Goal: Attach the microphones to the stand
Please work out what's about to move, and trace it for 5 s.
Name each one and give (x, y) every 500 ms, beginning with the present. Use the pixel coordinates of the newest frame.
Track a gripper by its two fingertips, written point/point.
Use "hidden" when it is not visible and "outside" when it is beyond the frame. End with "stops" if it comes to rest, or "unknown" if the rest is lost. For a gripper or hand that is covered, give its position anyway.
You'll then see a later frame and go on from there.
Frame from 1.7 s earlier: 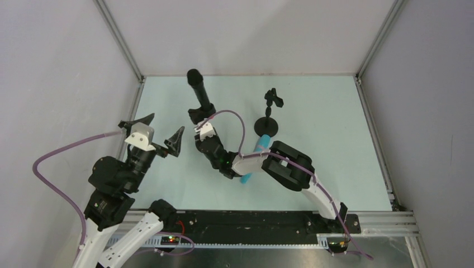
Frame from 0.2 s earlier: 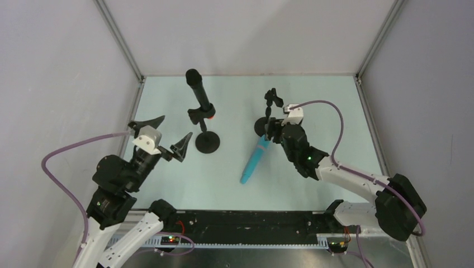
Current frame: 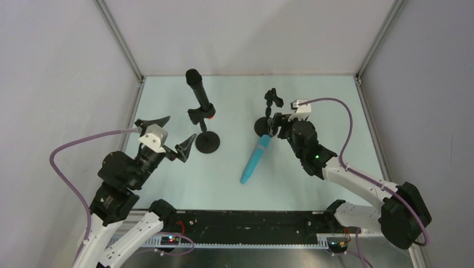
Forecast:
blue microphone: (256, 158) (256, 158) (258, 160) (261, 161) (263, 162) (263, 162) (263, 162) (263, 162) (263, 162) (263, 162) (266, 158)
black round-based microphone stand: (267, 116) (267, 117) (266, 118) (259, 117) (246, 129) (233, 156) (231, 168) stops
robot's left gripper: (172, 116)/(196, 132) (173, 116)/(197, 133) (173, 116)/(197, 132) (173, 115)/(197, 132) (171, 115)/(196, 132) (172, 116)/(196, 133) (178, 119)/(200, 139) (210, 134)/(221, 159) (224, 139)/(225, 166) (229, 137)/(228, 163) (234, 137)/(231, 162)
robot's right gripper: (269, 119)/(287, 118) (266, 106)/(282, 102) (267, 100)/(274, 97) (266, 98)/(268, 97) (246, 106)/(248, 105) (233, 138)/(235, 136) (228, 153)/(230, 150) (230, 157)/(242, 136) (259, 137)/(280, 140) (260, 157)/(278, 164) (265, 157)/(271, 159)

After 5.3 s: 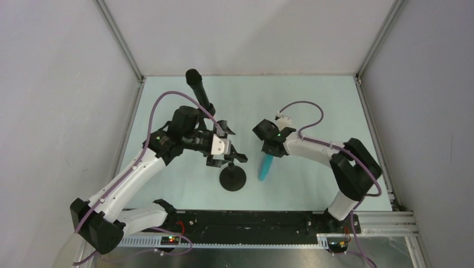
blue microphone: (268, 155) (275, 126) (266, 130) (257, 130) (258, 129) (250, 135) (243, 145) (247, 146) (252, 145) (259, 149) (261, 160)
robot's left gripper: (235, 135)/(232, 160) (235, 141)/(231, 166) (238, 147)/(234, 167) (236, 146)/(233, 165) (236, 146)/(233, 160) (236, 149)/(234, 157) (231, 152)/(229, 160) (231, 149)/(230, 158) (231, 140)/(228, 164) (223, 138)/(221, 164) (217, 143)/(212, 165)
robot's right gripper: (268, 149)/(275, 151) (270, 118)/(278, 118) (263, 127)/(271, 125) (250, 131)/(258, 125) (251, 130)/(259, 125) (242, 137)/(250, 132) (236, 144)/(244, 139) (243, 145)/(251, 141) (241, 148)/(249, 143) (255, 149)/(263, 146) (255, 158)/(263, 155)

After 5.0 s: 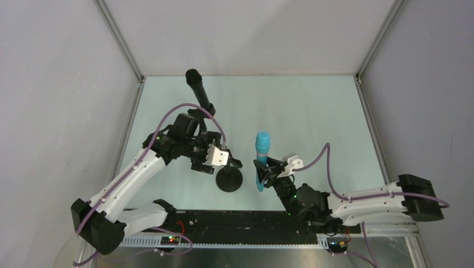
blue microphone: (261, 161) (252, 174) (247, 166) (249, 169) (255, 169) (264, 168) (274, 167) (272, 169) (269, 172) stops
robot's left gripper: (217, 143)/(213, 165) (220, 146)/(217, 167) (224, 147)/(222, 168) (225, 147)/(223, 167) (227, 149)/(225, 169) (225, 151)/(224, 169) (219, 142)/(222, 163) (214, 136)/(220, 158) (212, 134)/(218, 156) (208, 130)/(215, 152) (202, 127)/(211, 150)
robot's right gripper: (256, 159)/(263, 156) (247, 174)/(254, 169) (242, 166)/(248, 161) (243, 169)/(250, 165) (243, 159)/(250, 156) (252, 146)/(259, 144) (270, 164)/(277, 163) (262, 171)/(281, 169) (248, 175)/(265, 162) (227, 166)/(238, 147) (226, 173)/(230, 161)

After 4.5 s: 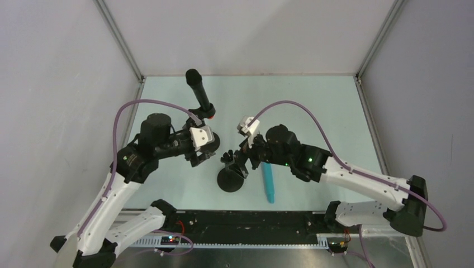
blue microphone: (268, 174) (268, 174) (268, 174) (268, 174) (268, 174) (268, 174) (268, 174) (267, 174) (265, 170) (268, 155) (269, 138)
robot's left gripper: (208, 130)/(215, 152) (202, 127)/(211, 150) (201, 127)/(211, 151) (216, 142)/(219, 168) (215, 143)/(218, 170) (207, 134)/(214, 161) (203, 129)/(213, 154) (203, 135)/(212, 160) (216, 142)/(219, 166) (226, 138)/(225, 162) (232, 141)/(228, 165)
robot's right gripper: (227, 166)/(239, 147) (226, 174)/(230, 161) (232, 161)/(233, 158) (236, 160)/(237, 155) (235, 164)/(238, 142) (260, 124)/(275, 116) (259, 164)/(280, 164) (253, 168)/(271, 166) (261, 165)/(264, 165) (264, 142)/(271, 141) (264, 126)/(270, 123)

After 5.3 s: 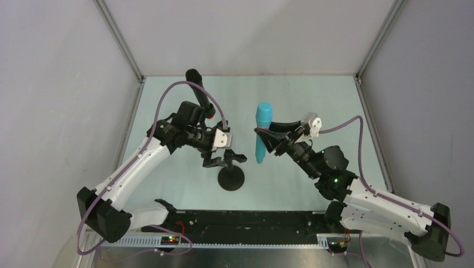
blue microphone: (262, 132) (257, 131) (254, 132) (254, 133) (254, 133) (252, 139) (251, 148) (244, 152) (243, 151) (243, 150) (246, 144)
robot's left gripper: (232, 141)/(228, 165) (233, 142)/(229, 165) (232, 144)/(228, 166) (232, 144)/(228, 166) (232, 148)/(229, 162) (232, 153)/(232, 156) (232, 153)/(231, 157) (232, 153)/(231, 158) (232, 147)/(227, 168) (231, 152)/(229, 161) (230, 148)/(230, 157)
robot's right gripper: (256, 127)/(262, 122) (245, 130)/(252, 124) (250, 128)/(257, 122) (249, 129)/(255, 124) (249, 128)/(256, 123) (245, 135)/(251, 130) (246, 144)/(252, 139) (238, 148)/(245, 142) (238, 147)/(244, 141) (238, 147)/(244, 141) (241, 138)/(248, 134)

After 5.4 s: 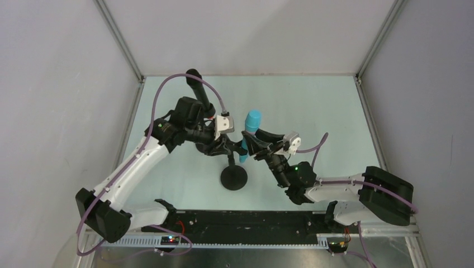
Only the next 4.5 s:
blue microphone: (250, 135) (248, 135) (246, 134) (244, 135) (246, 130) (251, 114) (253, 112) (260, 121) stops
black round-based microphone stand: (233, 167) (232, 167) (231, 168) (231, 168) (236, 162) (241, 147) stops
robot's left gripper: (231, 144)/(232, 152) (230, 144)/(232, 152) (231, 143)/(233, 151) (229, 134)/(236, 154) (227, 129)/(234, 152) (223, 126)/(231, 150) (221, 129)/(228, 152) (219, 128)/(227, 151) (216, 119)/(228, 141) (162, 58)/(188, 72)
robot's right gripper: (244, 129)/(251, 125) (243, 128)/(249, 125) (242, 126)/(249, 123) (238, 129)/(245, 126) (239, 127)/(246, 123) (247, 107)/(254, 104) (245, 104)/(252, 102) (249, 117)/(266, 112) (254, 123)/(275, 117) (294, 99)/(318, 94)

